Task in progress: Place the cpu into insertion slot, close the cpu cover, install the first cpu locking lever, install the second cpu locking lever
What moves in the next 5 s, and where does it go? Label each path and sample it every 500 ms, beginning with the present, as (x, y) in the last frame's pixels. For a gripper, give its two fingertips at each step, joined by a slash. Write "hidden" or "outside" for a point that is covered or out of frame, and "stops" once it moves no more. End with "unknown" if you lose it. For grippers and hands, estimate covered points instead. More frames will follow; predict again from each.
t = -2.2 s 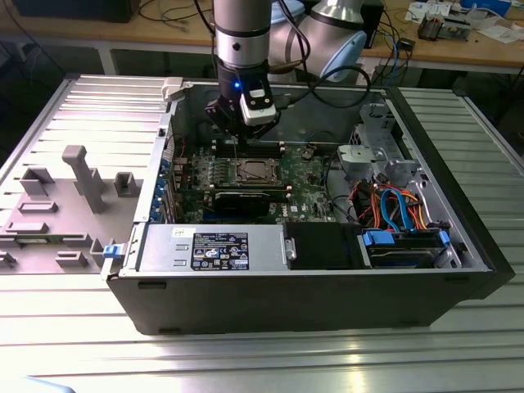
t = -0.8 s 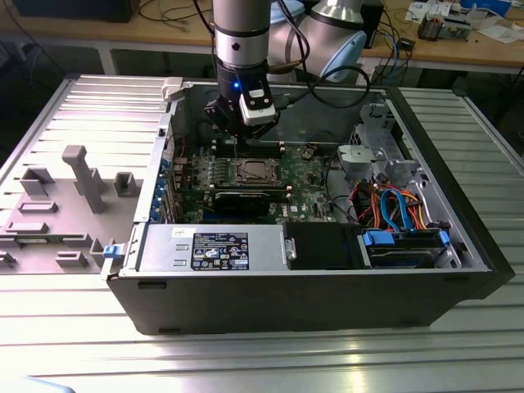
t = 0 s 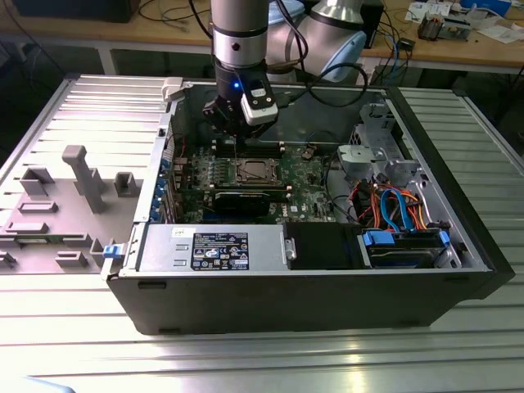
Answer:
gripper: (240, 152)/(240, 151) (235, 151)/(234, 151) (233, 151)/(232, 151) (229, 151)/(229, 151) (228, 151)/(227, 151) (228, 150)/(227, 150) (228, 150)/(227, 150) (227, 148)/(227, 148) stops

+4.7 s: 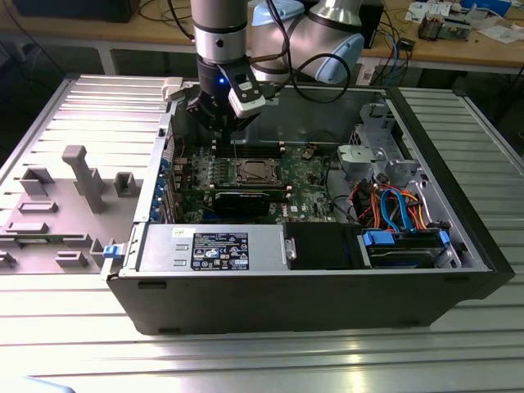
metal cpu locking lever: (235, 149) (235, 149) (235, 149) (235, 149) (235, 149) (235, 149) (235, 149) (235, 149) (245, 150) (251, 151) (251, 151)
gripper: (226, 145)/(226, 145) (226, 145)/(226, 145) (226, 145)/(226, 145) (226, 144)/(226, 144) (227, 142)/(226, 142) (227, 141)/(226, 141) (227, 140)/(227, 140) (229, 139)/(229, 139) (234, 139)/(234, 139) (237, 139)/(237, 139) (239, 140)/(239, 140)

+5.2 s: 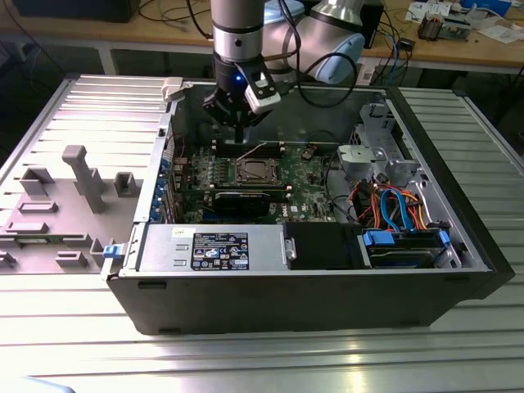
gripper: (239, 141)/(239, 141) (240, 141)/(239, 141) (240, 141)/(239, 141) (240, 141)/(239, 141) (240, 141)/(239, 141) (240, 141)/(239, 141) (240, 142)/(240, 142) (243, 144)/(242, 144) (247, 146)/(246, 146) stops

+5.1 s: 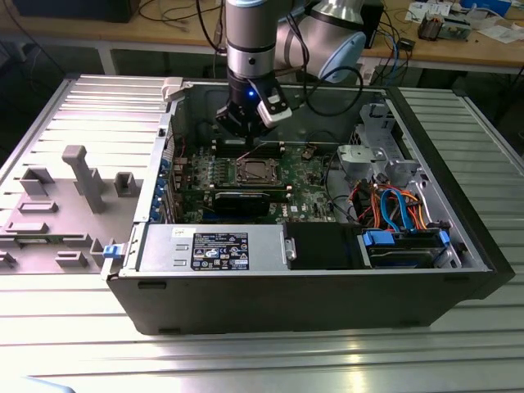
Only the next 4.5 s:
gripper: (249, 149)/(249, 149) (249, 149)/(249, 149) (249, 149)/(249, 149) (249, 149)/(249, 149) (250, 149)/(249, 149) (251, 149)/(251, 149) (254, 149)/(253, 149) (256, 150)/(256, 150) (264, 156)/(263, 156) (264, 156)/(264, 156)

